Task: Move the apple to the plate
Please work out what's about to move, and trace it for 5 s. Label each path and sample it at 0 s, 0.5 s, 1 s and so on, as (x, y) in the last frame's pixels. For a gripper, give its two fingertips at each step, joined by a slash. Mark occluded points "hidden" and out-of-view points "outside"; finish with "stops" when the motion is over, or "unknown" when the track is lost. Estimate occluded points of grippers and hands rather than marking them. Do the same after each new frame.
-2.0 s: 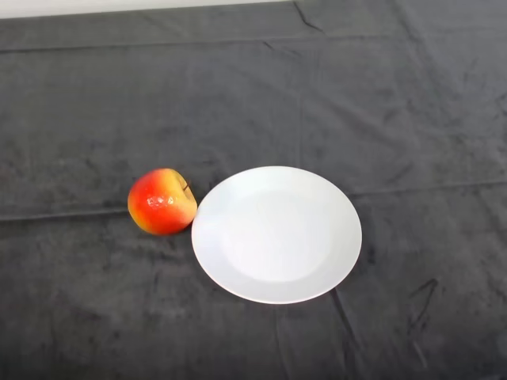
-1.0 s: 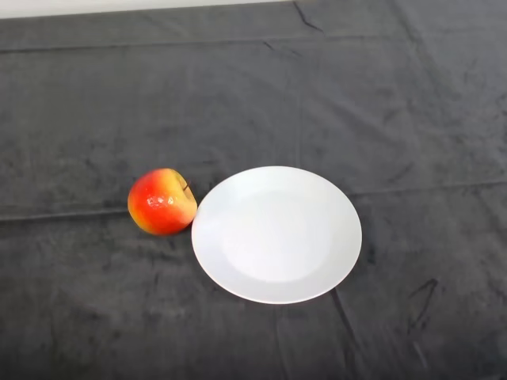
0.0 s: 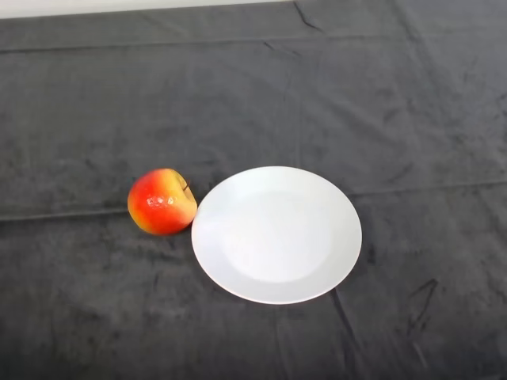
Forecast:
red and yellow apple: (162, 202) (162, 202) (160, 203) (160, 203) (158, 204) (161, 203) (158, 209) (176, 187) (210, 211) (234, 228) (259, 245)
black robot gripper: outside (15, 204)/(0, 107) (84, 188)/(0, 74) (143, 226)/(23, 98) (169, 241)/(65, 104) (187, 251)/(124, 133) (185, 237)/(166, 166) (201, 219)/(186, 141) (233, 246)/(226, 165) (254, 266)/(253, 184) (276, 285)/(283, 202)

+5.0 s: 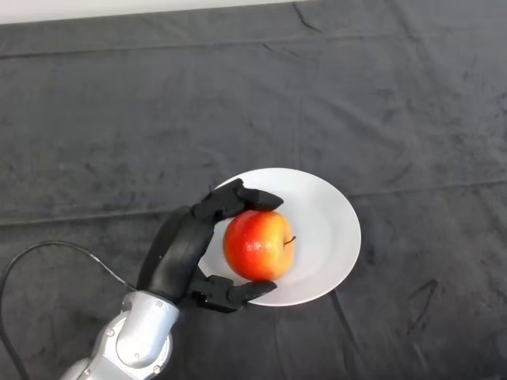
red and yellow apple: (259, 245) (264, 241) (283, 212) (273, 174) (244, 188) stops
black robot gripper: (276, 285)/(283, 202) (273, 315)/(250, 148) (238, 279)/(184, 107) (177, 222)/(55, 50) (101, 197)/(0, 59) (32, 185)/(0, 75) outside outside outside outside outside

